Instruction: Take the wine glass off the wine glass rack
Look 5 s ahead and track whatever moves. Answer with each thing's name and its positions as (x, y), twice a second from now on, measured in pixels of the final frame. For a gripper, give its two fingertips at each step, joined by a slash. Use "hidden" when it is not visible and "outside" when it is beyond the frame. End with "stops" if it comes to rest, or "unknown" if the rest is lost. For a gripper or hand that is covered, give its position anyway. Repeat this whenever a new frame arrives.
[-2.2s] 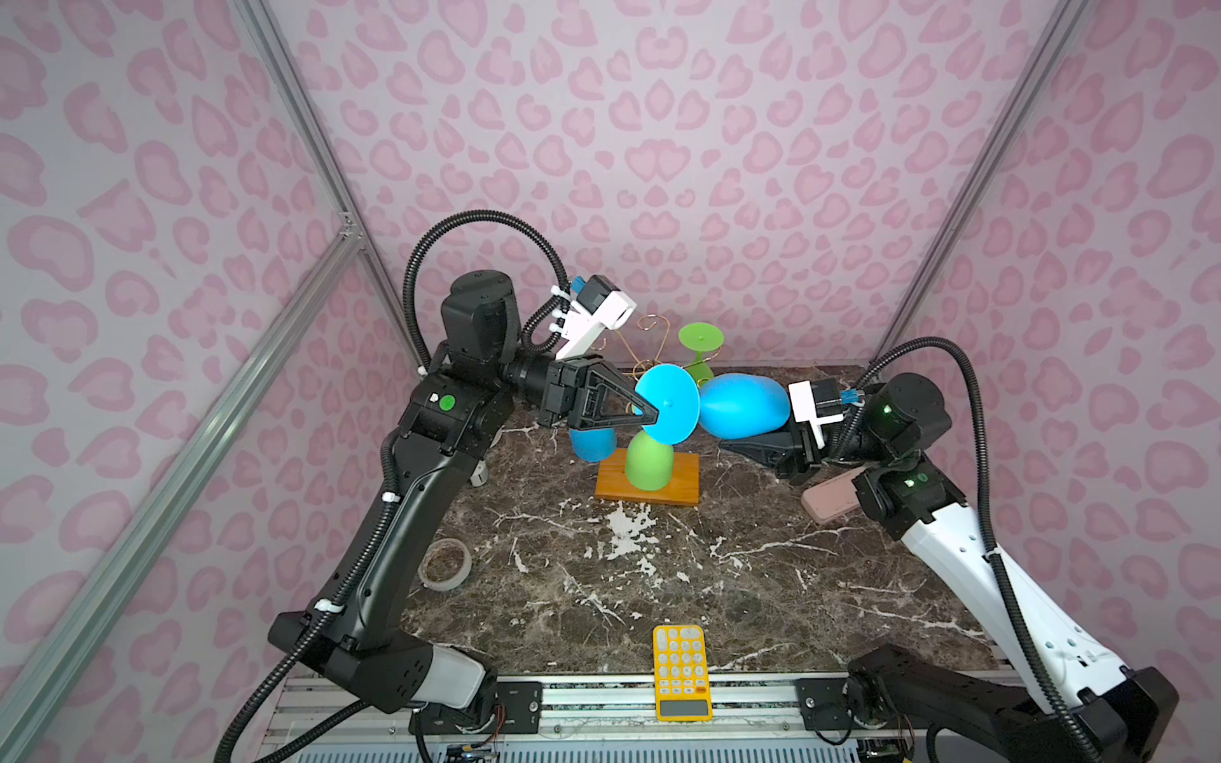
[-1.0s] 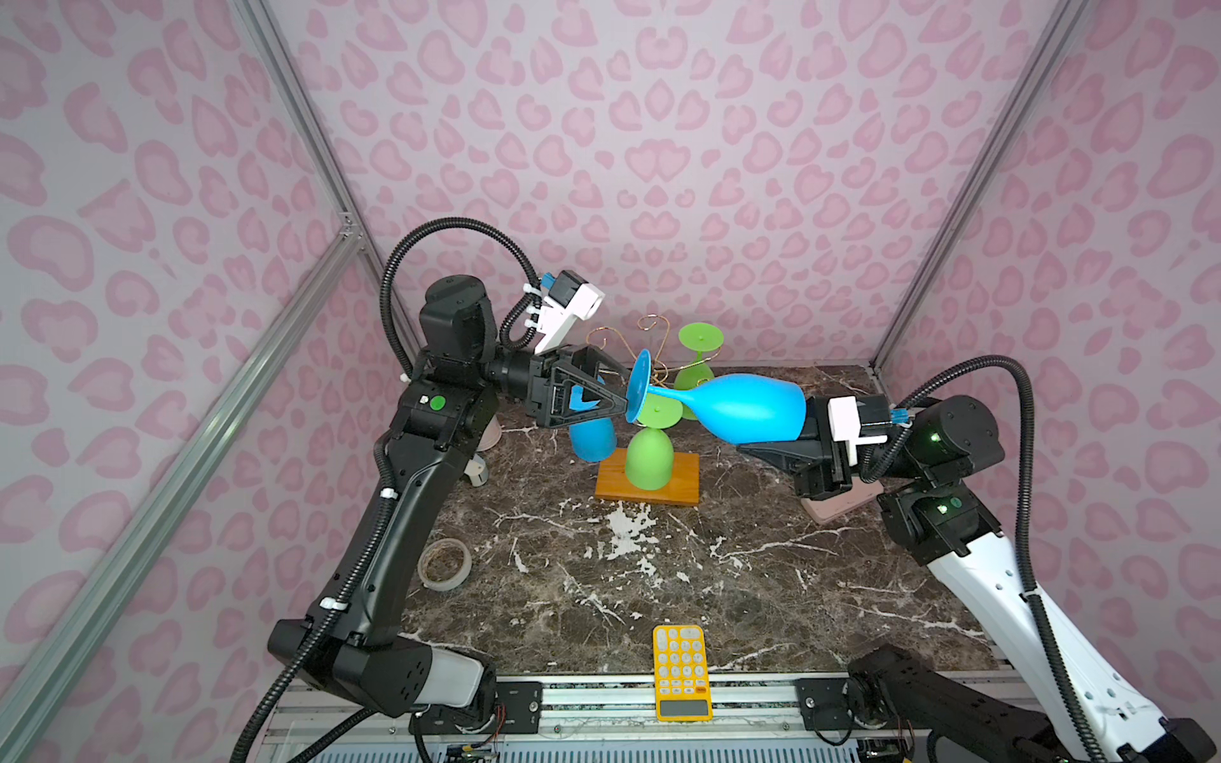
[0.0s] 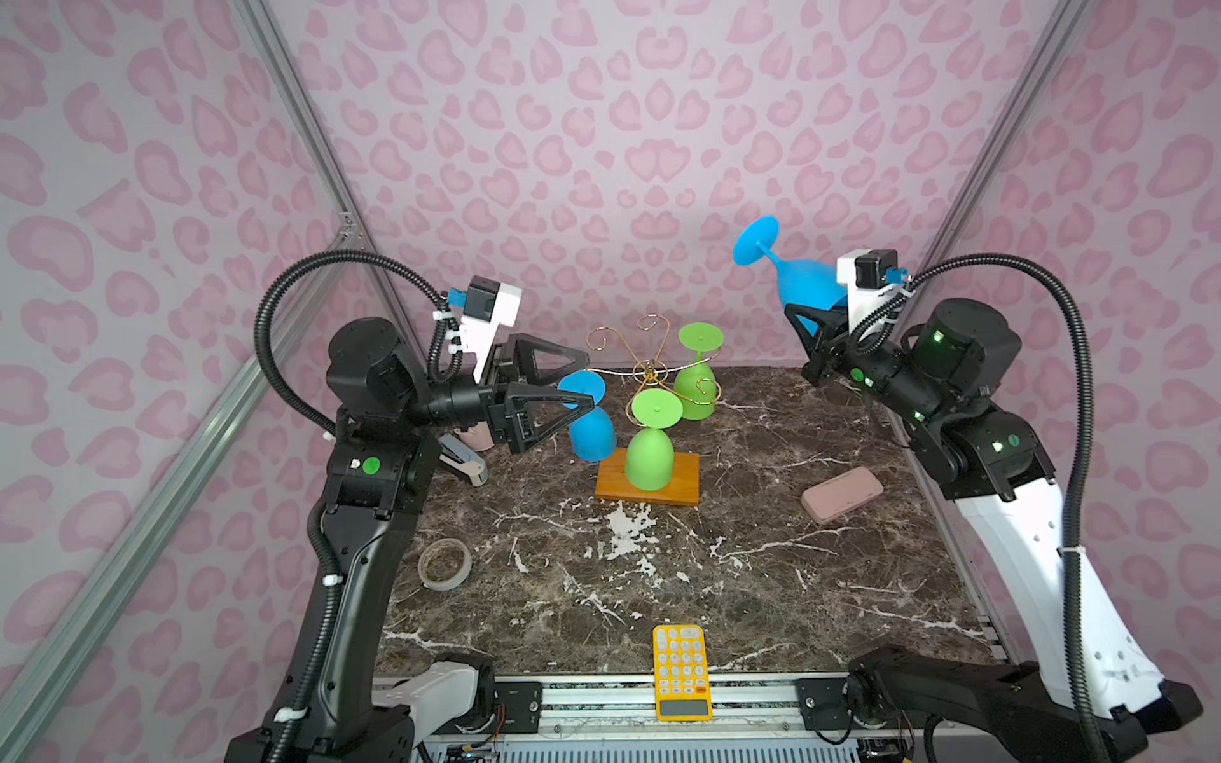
blue wine glass: (797, 275) (797, 353) (772, 402) (757, 429) (763, 441) (778, 446) (773, 450) (773, 450) (773, 450) hidden (773, 450)
robot's left gripper: (588, 360)/(591, 402) (511, 359)/(560, 391) (486, 371)/(543, 395) (486, 378)/(544, 403) (486, 380)/(544, 406) (487, 381)/(544, 406) (487, 381)/(545, 407) (489, 381)/(546, 406) (488, 384)/(545, 407) (490, 386)/(546, 407) (493, 393)/(547, 410)
robot's right gripper: (788, 308)/(788, 308) (784, 362)/(785, 362) (756, 405)/(757, 405) (743, 436)/(743, 436) (746, 447)/(746, 447) (760, 450)/(761, 450) (754, 445)/(763, 442) (759, 432)/(774, 428) (752, 424)/(773, 418) (721, 443)/(752, 428) (703, 460)/(728, 443)

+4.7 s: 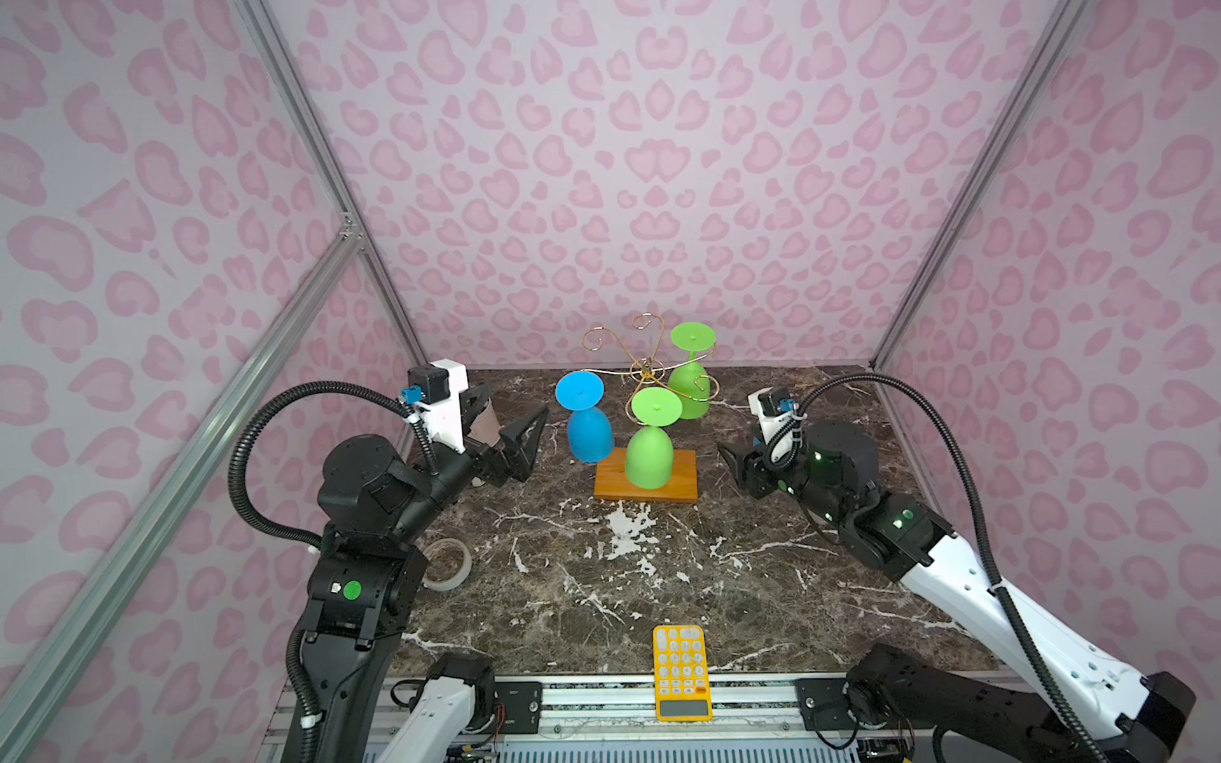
robot's right gripper: (718, 444)/(748, 429) (682, 458)/(706, 440) (661, 439)/(684, 423) (647, 431)/(670, 415) (644, 421)/(664, 408) (642, 421)/(652, 414) (645, 420)/(648, 417) stops

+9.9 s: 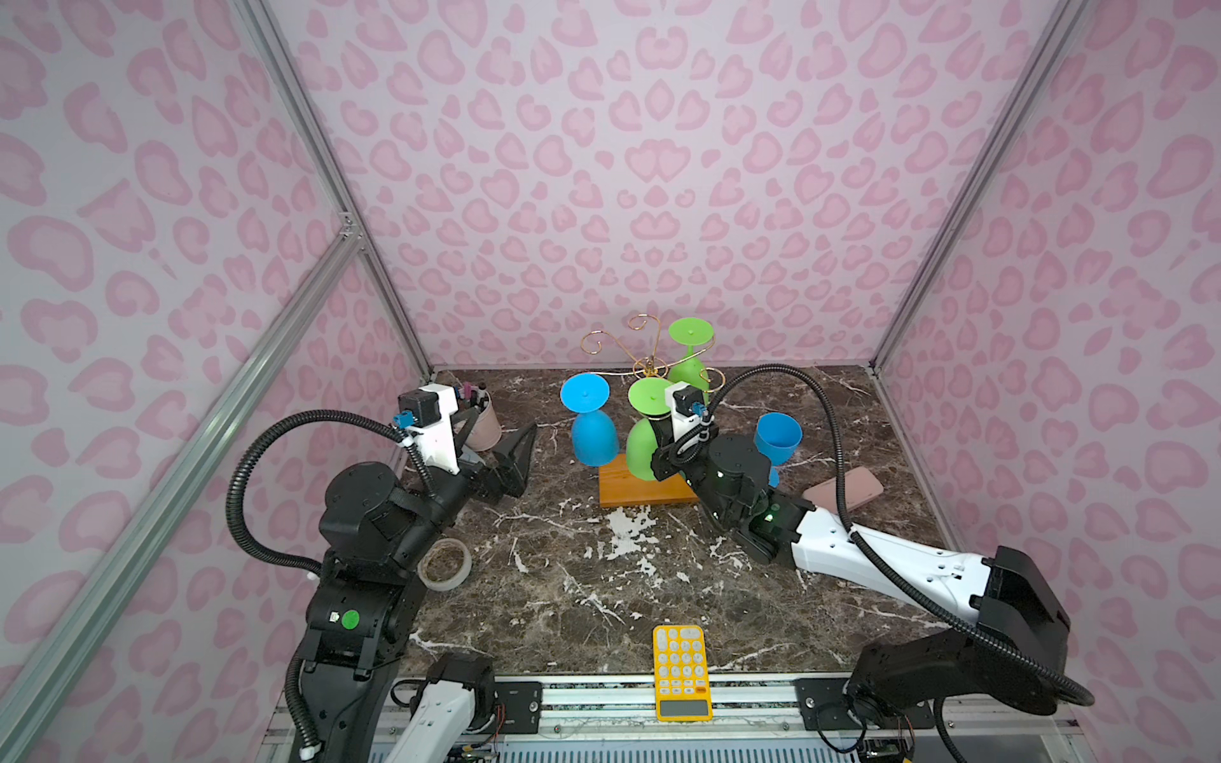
green wine glass: (649, 433) (653, 437) (658, 441) (670, 441) (679, 446) (708, 454) (727, 439) (685, 446) (668, 448) (667, 442) (666, 436)
robot's left gripper: (477, 410)/(534, 424) (476, 410)/(534, 424) (476, 410)/(534, 424) (476, 410)/(533, 424) (479, 411)/(535, 424) (535, 380)/(566, 386) (601, 396)/(606, 383) (638, 413)/(641, 398) (651, 428)/(653, 416) (654, 436)/(655, 428) (654, 434)/(654, 432)
robot's right gripper: (651, 410)/(652, 410) (654, 416)/(655, 415) (659, 418)/(661, 417) (671, 418)/(672, 418) (682, 423)/(684, 423) (711, 439)/(712, 438) (722, 430)/(724, 428) (680, 442)/(681, 440) (661, 446)/(662, 444) (661, 436)/(662, 434) (659, 429)/(660, 428)

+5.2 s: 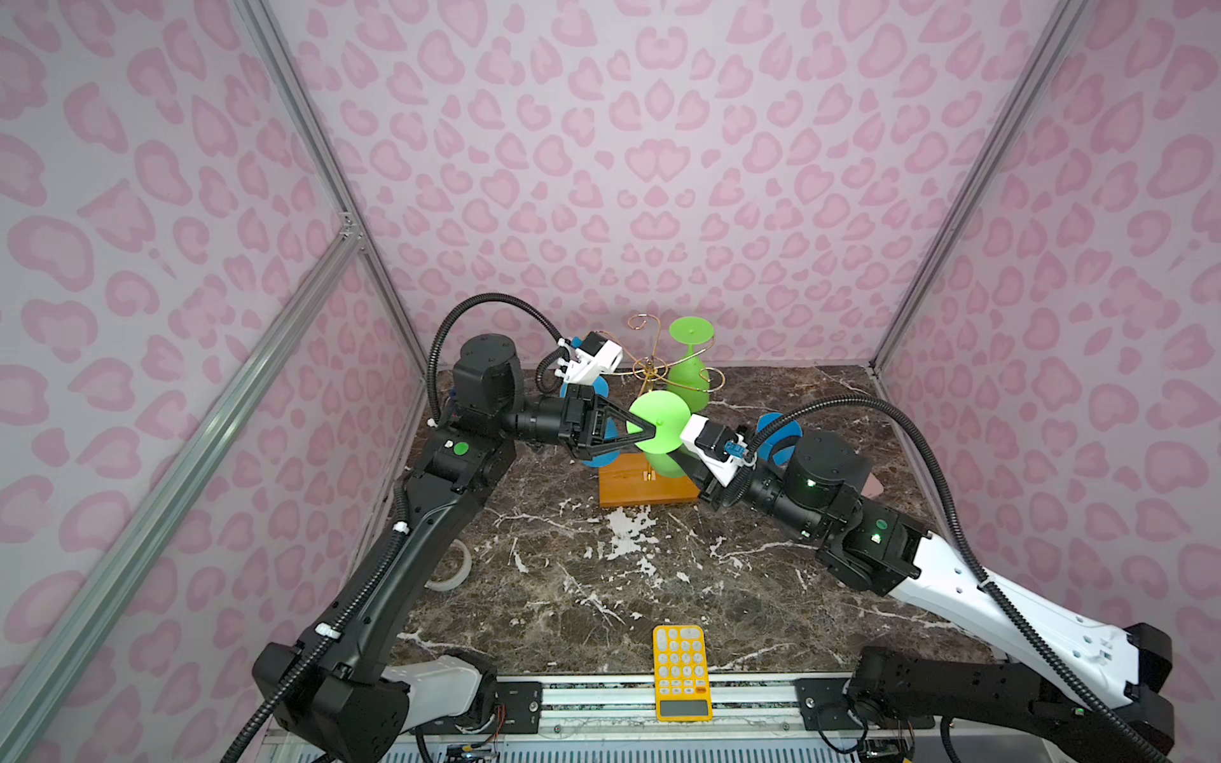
green wine glass: (666, 433) (658, 421) (653, 410) (651, 379) (653, 354) (662, 296) (668, 304) (674, 312) stops
robot's left gripper: (652, 432)/(652, 431) (640, 422)/(640, 421) (636, 420)/(636, 419) (630, 396)/(629, 396) (628, 373)/(627, 373) (628, 315)/(625, 315) (617, 315)/(614, 315) (633, 336)/(630, 337) stops
robot's right gripper: (658, 440)/(667, 425) (695, 451)/(712, 426) (725, 430)/(740, 413) (717, 396)/(734, 387) (714, 392)/(730, 385) (736, 394)/(748, 382) (746, 388)/(753, 371) (749, 351)/(752, 335) (757, 336)/(754, 320) (726, 344)/(720, 327) (716, 350)/(711, 338)

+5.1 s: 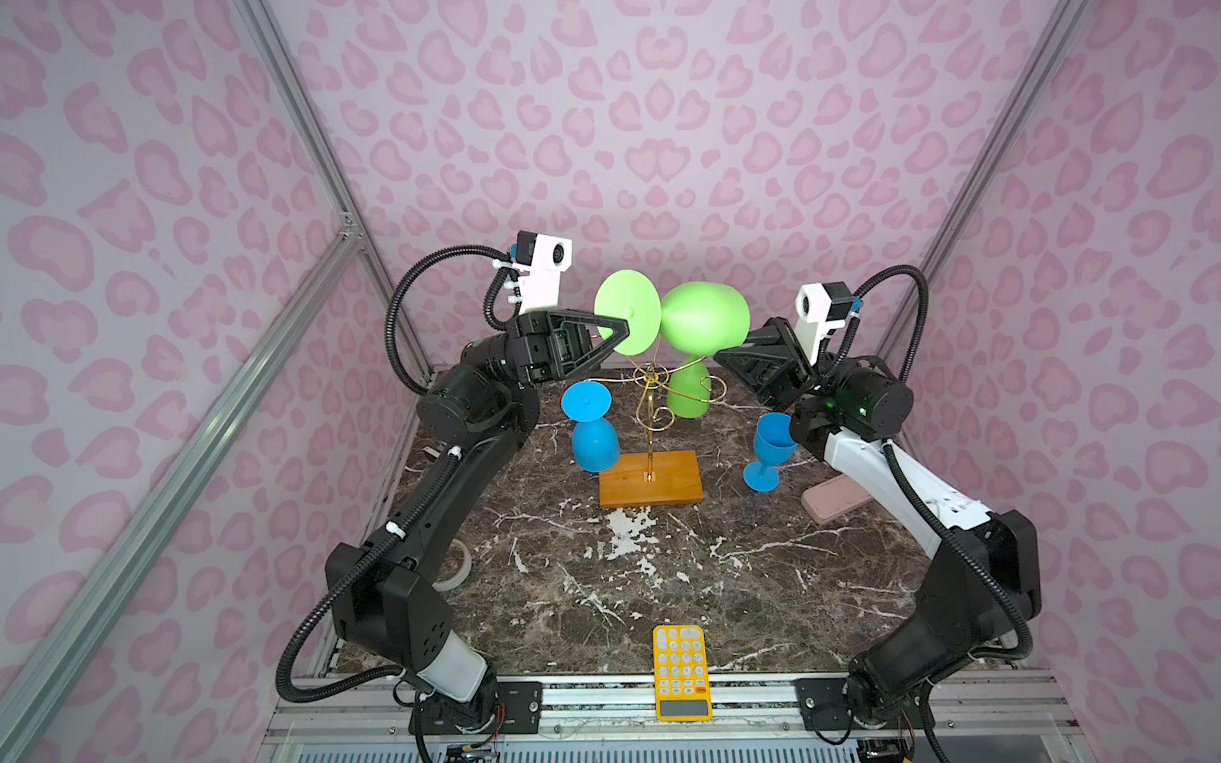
green wine glass: (677, 317) (693, 315) (755, 269) (799, 307) (841, 357) (840, 395) (828, 424) (822, 441) (819, 444) stops
robot's left gripper: (633, 331)/(630, 331) (639, 330)/(612, 333) (626, 345)/(592, 349) (594, 351)/(577, 344) (560, 341)/(572, 353) (513, 364)/(554, 375) (493, 374)/(543, 384) stops
robot's right gripper: (716, 353)/(714, 347) (724, 358)/(724, 357) (764, 334)/(764, 333) (816, 340)/(816, 339) (843, 380)/(843, 380) (827, 399)/(827, 399) (812, 432)/(812, 432) (811, 438)/(811, 438) (807, 432)/(812, 431) (816, 408)/(822, 407) (797, 401)/(811, 399)

